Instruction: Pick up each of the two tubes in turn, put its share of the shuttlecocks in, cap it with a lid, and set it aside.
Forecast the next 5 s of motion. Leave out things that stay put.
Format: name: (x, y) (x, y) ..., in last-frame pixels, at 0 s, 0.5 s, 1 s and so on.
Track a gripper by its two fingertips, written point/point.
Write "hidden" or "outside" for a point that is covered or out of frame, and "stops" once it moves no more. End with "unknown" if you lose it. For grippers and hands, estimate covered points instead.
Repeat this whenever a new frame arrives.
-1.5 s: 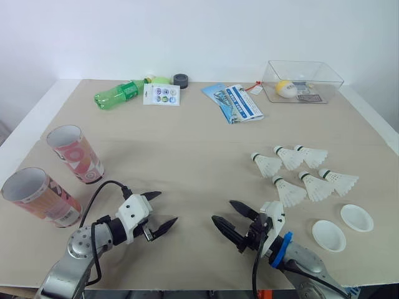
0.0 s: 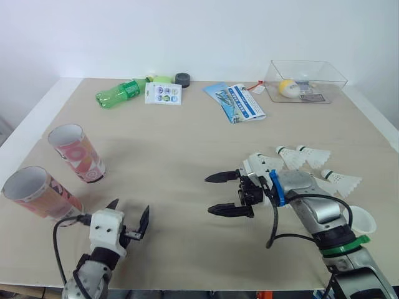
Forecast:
orange and pink patterned tube: (45, 196) (41, 198) (37, 199) (37, 196) (41, 195) (43, 197) (86, 192) (161, 177) (194, 172) (204, 169) (206, 168)
white plastic lid: hidden hidden (326, 232) (326, 232) (326, 232) hidden hidden hidden hidden (337, 240) (340, 241)
left gripper: (118, 199)/(148, 205) (85, 204)/(118, 208) (52, 210)/(87, 211) (42, 205)/(78, 205) (48, 200)/(82, 201) (50, 202)/(83, 204) (87, 198)/(115, 209) (152, 182)/(167, 204) (181, 175)/(183, 199) (189, 170)/(191, 192) (192, 168)/(194, 189)
right gripper: (208, 210)/(204, 180) (203, 207)/(200, 177) (198, 205)/(195, 174) (196, 203)/(193, 172) (196, 203)/(194, 172) (198, 202)/(196, 171) (205, 197)/(206, 167) (213, 195)/(219, 166) (234, 199)/(246, 175) (268, 205)/(285, 189) (274, 212)/(293, 199)

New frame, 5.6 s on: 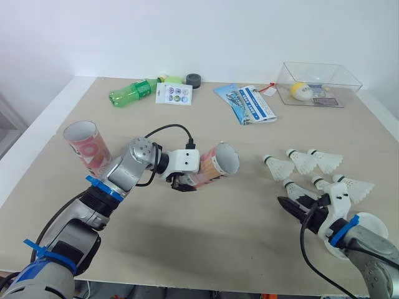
orange and pink patterned tube: (209, 166) (213, 166) (220, 167) (224, 167) (225, 165) (221, 165) stops
white shuttlecock: (300, 194) (296, 192) (273, 153) hidden hidden hidden hidden hidden hidden hidden hidden
white shuttlecock: (279, 168) (279, 168) (280, 167) (280, 166) (279, 166) (273, 162) (272, 162) (267, 152) (262, 142) (257, 131) hidden
white shuttlecock: (329, 191) (329, 191) (330, 190) (331, 189) (330, 189) (324, 184) stops
white plastic lid: (342, 244) (342, 244) (342, 244) (342, 243) (341, 242) (337, 235) stops
left gripper: (195, 168)/(197, 189) (198, 168)/(199, 189) (205, 171)/(207, 193) (209, 171)/(211, 195) stops
right gripper: (277, 197)/(297, 196) (286, 197)/(291, 196) (267, 164)/(271, 159) (257, 147)/(262, 127) (251, 143)/(261, 97) (269, 173)/(292, 162) (252, 174)/(273, 166) (251, 164)/(267, 157) (251, 154)/(261, 147) (250, 145)/(256, 138) (272, 164)/(284, 156)

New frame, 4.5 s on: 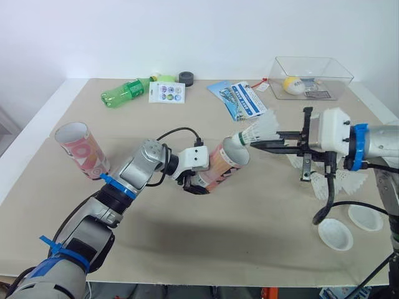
orange and pink patterned tube: (220, 165) (220, 165) (220, 165) (220, 164) (225, 165) (226, 165) (226, 166) (226, 164) (227, 163) stops
white shuttlecock: (322, 184) (322, 184) (322, 184) (322, 184) (327, 186) (328, 186) (320, 182) (315, 145) (273, 132) (246, 143) (243, 150)
right gripper: (250, 145)/(256, 138) (272, 164)/(284, 156) (295, 184)/(313, 175) (317, 203)/(342, 194) (299, 199)/(322, 192) (296, 191)/(327, 189) (307, 186)/(312, 184) (301, 154)/(305, 150) (267, 144)/(270, 137) (244, 152)/(245, 146) (238, 154)/(238, 149)

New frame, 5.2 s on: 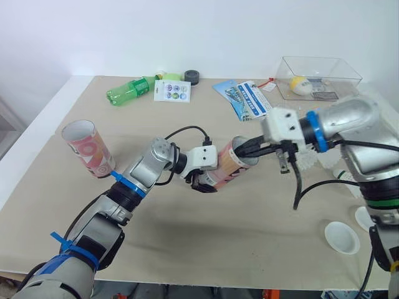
orange and pink patterned tube: (229, 163) (227, 162) (227, 162) (230, 161) (233, 166) (235, 174) (236, 180) (235, 180) (235, 180) (237, 181) (239, 181)
white shuttlecock: (241, 153) hidden hidden (238, 151) (236, 156) (237, 166) (238, 172) (237, 172) (237, 172) (240, 172) hidden
white plastic lid: (342, 238) (340, 236) (341, 236) (343, 239) (342, 238) (341, 235) (340, 234) (339, 235) (324, 216) (291, 172) (263, 155)
left gripper: (216, 168)/(218, 191) (215, 167)/(216, 190) (215, 166)/(217, 189) (220, 168)/(223, 190) (229, 173)/(234, 196) (233, 179)/(239, 202) (236, 183)/(241, 207) (236, 184)/(241, 208) (235, 185)/(241, 208) stops
right gripper: (236, 154)/(234, 151) (228, 161)/(226, 157) (233, 151)/(232, 148) (260, 128)/(260, 124) (292, 161)/(293, 150) (323, 205)/(326, 183) (341, 234)/(343, 207) (332, 229)/(333, 216) (314, 202)/(315, 198) (282, 157)/(282, 152) (253, 141)/(253, 136)

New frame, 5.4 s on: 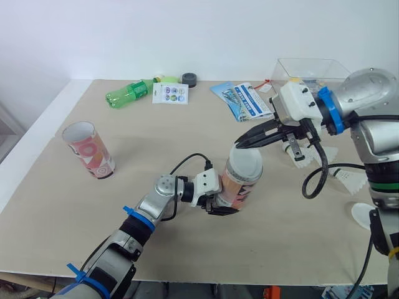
orange and pink patterned tube: (239, 181) (239, 181) (240, 181) (240, 181) (239, 181) (238, 181) (238, 181) (238, 181) (236, 181) (234, 181) (230, 180)
white plastic lid: (246, 161) (247, 165) (248, 167) (247, 167) (246, 167) (245, 166) (245, 165) (244, 165) (241, 165) (239, 165) (234, 165)
right gripper: (236, 147)/(234, 143) (236, 152)/(235, 148) (235, 157)/(234, 153) (234, 158)/(233, 153) (234, 157)/(233, 153) (240, 163)/(233, 147) (241, 154)/(238, 145) (238, 153)/(238, 149) (234, 159)/(234, 155) (230, 165)/(230, 161) (224, 166)/(224, 162)

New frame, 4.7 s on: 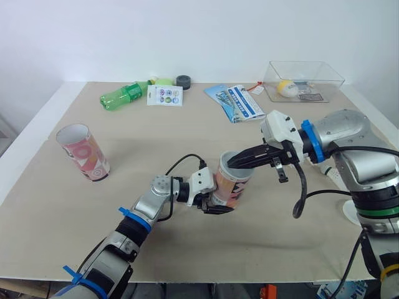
orange and pink patterned tube: (233, 181) (229, 180) (233, 181) (232, 181) (225, 177) (227, 178) (223, 179) (216, 179) (209, 178) stops
white plastic lid: (237, 166) (233, 165) (238, 166) (236, 165) (228, 161) (231, 161) (226, 163) (218, 164) (211, 163) stops
left gripper: (231, 186)/(234, 209) (228, 184)/(231, 208) (230, 186)/(234, 209) (229, 184)/(234, 210) (218, 178)/(221, 207) (204, 184)/(209, 212) (197, 182)/(204, 210) (192, 181)/(201, 209) (192, 182)/(201, 210) (192, 183)/(201, 211) (190, 183)/(198, 210)
right gripper: (228, 166)/(227, 163) (222, 166)/(221, 162) (228, 166)/(227, 162) (264, 159)/(264, 150) (245, 208)/(249, 182) (224, 208)/(229, 183) (213, 208)/(220, 182) (202, 208)/(211, 181) (194, 207)/(203, 181) (191, 206)/(200, 182) (190, 203)/(199, 180)

